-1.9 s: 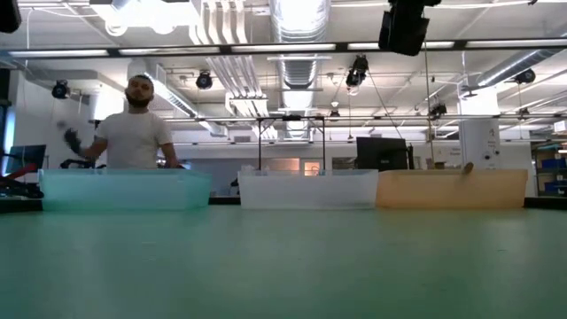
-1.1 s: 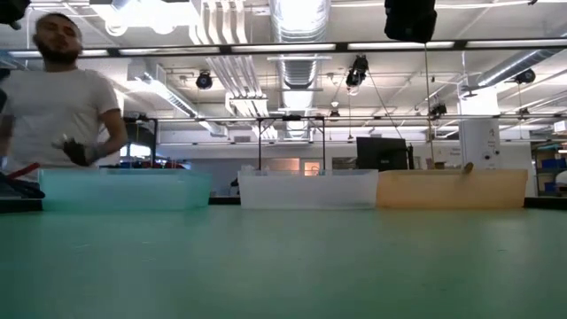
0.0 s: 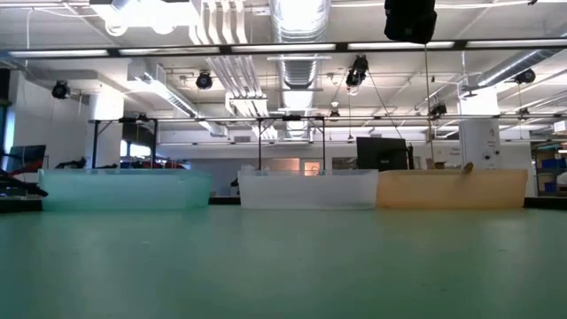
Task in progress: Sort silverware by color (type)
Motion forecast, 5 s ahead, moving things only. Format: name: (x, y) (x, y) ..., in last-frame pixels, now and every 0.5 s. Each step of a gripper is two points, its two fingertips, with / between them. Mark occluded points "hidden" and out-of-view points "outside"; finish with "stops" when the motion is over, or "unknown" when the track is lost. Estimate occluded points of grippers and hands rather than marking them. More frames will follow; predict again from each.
grey table knife: hidden hidden hidden hidden hidden hidden hidden hidden (13, 172) (184, 144) (246, 160)
robot's left gripper: outside outside outside outside outside outside outside outside outside (73, 180)/(72, 182) (275, 141)/(275, 141)
robot's right gripper: (386, 4)/(387, 27) (386, 4)/(387, 28) (386, 4)/(387, 27) (386, 5)/(386, 28) (381, 13)/(382, 33) (379, 11)/(380, 32) (378, 11)/(379, 32) (377, 10)/(378, 32) (374, 11)/(375, 32) outside/(358, 21) (367, 1)/(369, 18)

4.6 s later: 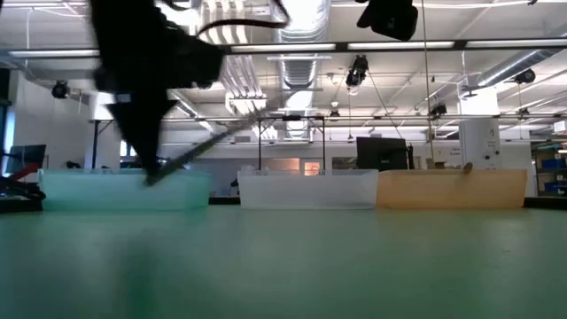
grey table knife: (218, 138) (253, 165) (289, 193) (310, 209) (310, 209) (310, 209) (310, 209) (310, 209) (315, 195) (324, 173) (333, 151)
robot's left gripper: (138, 170)/(140, 172) (278, 140)/(278, 140) (266, 161)/(266, 161) (254, 174)/(254, 174) (241, 190)/(240, 192) (248, 203)/(247, 205) (244, 217)/(242, 220) (243, 222)/(243, 226) (241, 228)/(241, 228) (256, 201)/(255, 201) (280, 153)/(280, 153)
robot's right gripper: (355, 2)/(357, 23) (380, 3)/(382, 19) (392, 30)/(395, 40) (390, 29)/(393, 39) stops

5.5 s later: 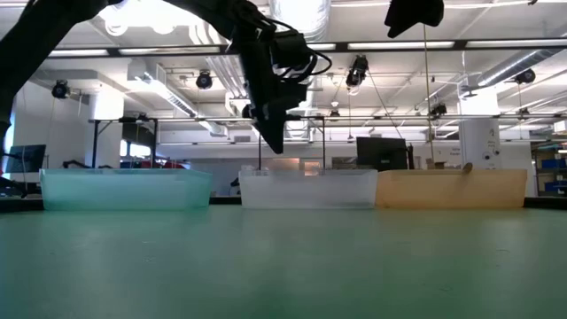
table knife with pale yellow handle: hidden hidden hidden hidden hidden hidden hidden hidden (280, 76) (253, 19) (272, 17)
robot's left gripper: (278, 152)/(279, 152) (293, 138)/(296, 134) (238, 121)/(241, 116) (111, 81)/(112, 70) outside outside outside (60, 213)/(53, 215) (345, 39)/(352, 32) outside outside
robot's right gripper: (386, 27)/(390, 37) (386, 27)/(390, 37) (386, 27)/(390, 37) (386, 27)/(390, 37) (386, 27)/(390, 37) (386, 27)/(390, 37) (386, 27)/(390, 37) (386, 27)/(390, 37) (378, 24)/(379, 33) (354, 8)/(355, 19) (344, 42)/(352, 45)

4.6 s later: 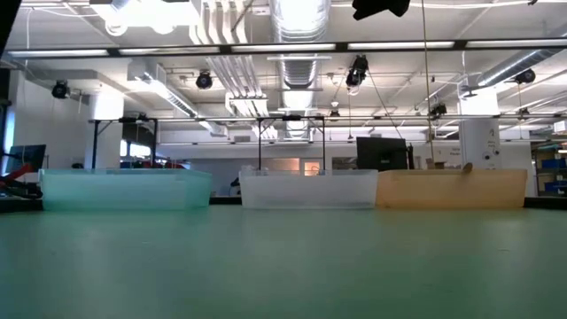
table knife with pale yellow handle: (247, 7) (278, 19) (310, 31) (341, 43) (360, 30) (355, 32) (352, 34) (354, 29) (364, 27) (392, 31) (421, 35)
robot's left gripper: outside outside (262, 21)/(268, 21) (350, 7)/(355, 3) outside outside outside outside outside outside outside
robot's right gripper: (353, 10)/(354, 20) (341, 40)/(349, 44) outside outside/(405, 6) outside outside/(378, 1) outside/(370, 6) outside/(365, 11) outside/(361, 11) (352, 4)/(355, 6) (370, 1)/(372, 2)

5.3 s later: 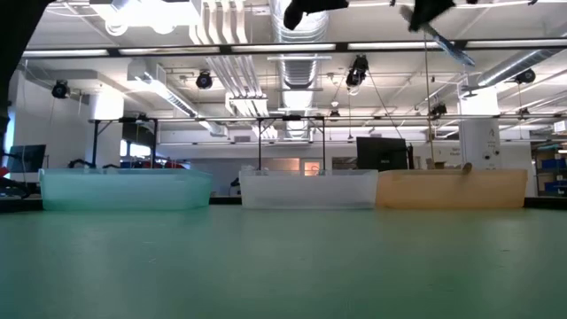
table knife with pale yellow handle: (438, 37) (467, 105) (459, 130) hidden hidden hidden hidden hidden hidden hidden hidden
robot's left gripper: outside outside outside outside (217, 14)/(215, 3) (223, 0)/outside outside outside outside stops
robot's right gripper: (406, 35)/(408, 35) (438, 113)/(439, 113) (426, 135)/(428, 134) (442, 114)/(446, 116) (545, 30)/(545, 50) outside outside outside outside stops

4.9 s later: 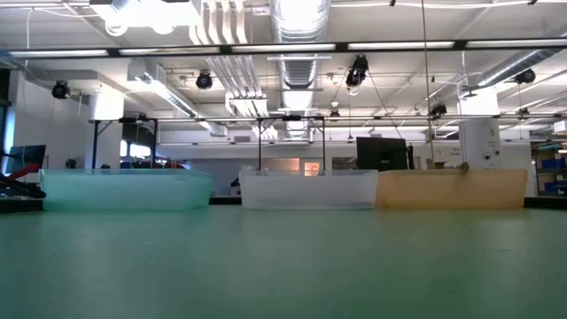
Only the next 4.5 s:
tapered wooden utensil: hidden hidden hidden hidden hidden hidden (528, 171) (492, 215) (484, 226) (484, 226)
robot's right gripper: outside outside outside outside outside outside (565, 207)/(564, 206) (344, 40)/(344, 40) (396, 115)/(397, 115) (460, 163)/(458, 169)

